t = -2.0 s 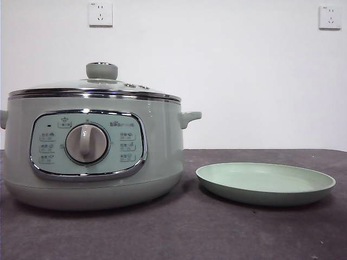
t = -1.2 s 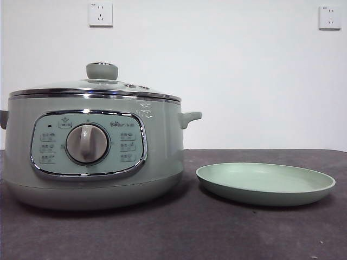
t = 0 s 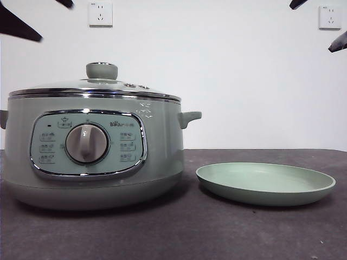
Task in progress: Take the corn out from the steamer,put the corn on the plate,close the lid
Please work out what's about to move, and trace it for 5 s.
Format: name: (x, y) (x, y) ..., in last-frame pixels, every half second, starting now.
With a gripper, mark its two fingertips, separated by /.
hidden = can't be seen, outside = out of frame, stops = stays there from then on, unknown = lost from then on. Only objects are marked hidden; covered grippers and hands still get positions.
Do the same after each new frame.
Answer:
glass lid with green knob: (95, 86) (95, 86) (95, 86) (95, 85) (94, 81) hidden hidden hidden hidden (41, 1) (59, 11)
yellow corn cob: hidden hidden hidden hidden hidden hidden hidden hidden hidden (239, 50) (274, 125)
left gripper: (41, 40)/(72, 6) (75, 63)/(110, 45) (84, 80)/(120, 72) (91, 77)/(117, 74) (89, 73)/(115, 70) outside outside outside outside outside outside
right gripper: (291, 8)/(330, 50) (290, 6)/(328, 49) (290, 6)/(328, 49) (289, 6)/(326, 48) (266, 2)/(300, 43) (183, 16)/(221, 55) (116, 65)/(155, 84) (98, 131)/(128, 132) (144, 121)/(166, 118) (225, 61)/(243, 53) (259, 138)/(279, 129)

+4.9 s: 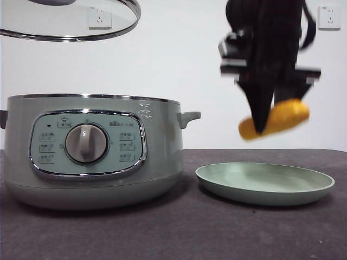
glass lid with green knob: (59, 11) (59, 13) (63, 18) (76, 41) (89, 66) (97, 82) (98, 86) stops
yellow corn cob: (274, 119) (270, 163) (271, 175) stops
left gripper: outside outside outside outside (82, 49)/(110, 47) (92, 76)/(118, 73) (93, 79)/(119, 75) (91, 79)/(127, 76) (72, 39)/(111, 28) outside (0, 35)/(12, 28)
right gripper: (260, 133)/(279, 125) (255, 174)/(276, 164) (246, 184)/(281, 176) (246, 143)/(286, 141) (252, 91)/(295, 95) (268, 62)/(311, 67) (273, 62)/(316, 67) (273, 62)/(317, 67) (274, 53)/(317, 58) (307, 22)/(316, 24) outside

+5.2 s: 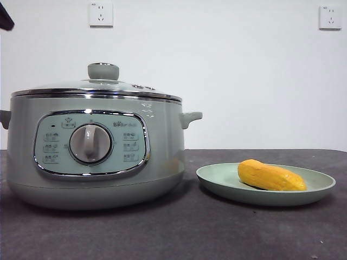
left gripper: (0, 35)/(12, 28) (3, 39)/(15, 35) outside outside outside outside outside outside outside outside outside

